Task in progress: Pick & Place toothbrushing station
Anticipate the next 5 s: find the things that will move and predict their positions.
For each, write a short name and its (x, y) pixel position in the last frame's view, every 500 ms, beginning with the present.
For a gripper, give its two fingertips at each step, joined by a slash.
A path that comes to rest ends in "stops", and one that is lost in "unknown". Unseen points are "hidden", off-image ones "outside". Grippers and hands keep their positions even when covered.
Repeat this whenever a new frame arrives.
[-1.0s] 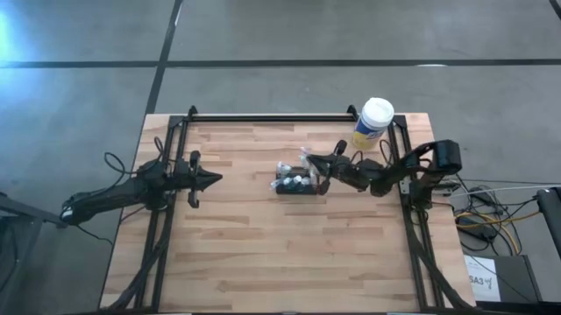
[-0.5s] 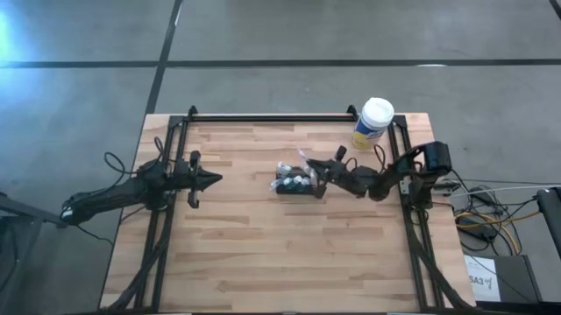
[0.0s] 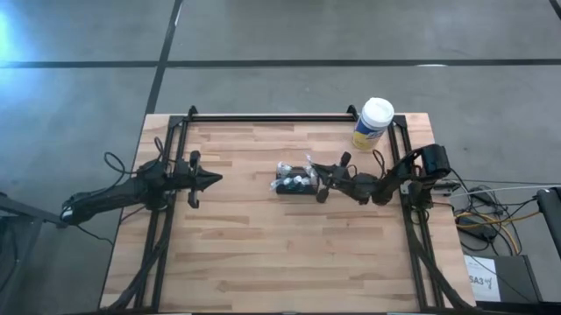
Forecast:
robot's left gripper: (222, 177)/(222, 178) (222, 177)/(222, 178) (222, 177)/(222, 178) (222, 180)/(222, 180) (214, 164)/(214, 164) (216, 168)/(216, 168) (192, 164)/(192, 164) (177, 164)/(177, 164) (192, 169)/(192, 169) (211, 182)/(211, 182) (220, 188)/(220, 188)
robot's right gripper: (312, 164)/(312, 164) (312, 167)/(312, 166) (315, 167)/(318, 163) (327, 168)/(330, 162) (329, 185)/(328, 181) (354, 175)/(354, 173) (384, 170)/(384, 170) (384, 171)/(384, 171) (371, 180)/(370, 180) (363, 185)/(363, 185) (359, 187)/(359, 187)

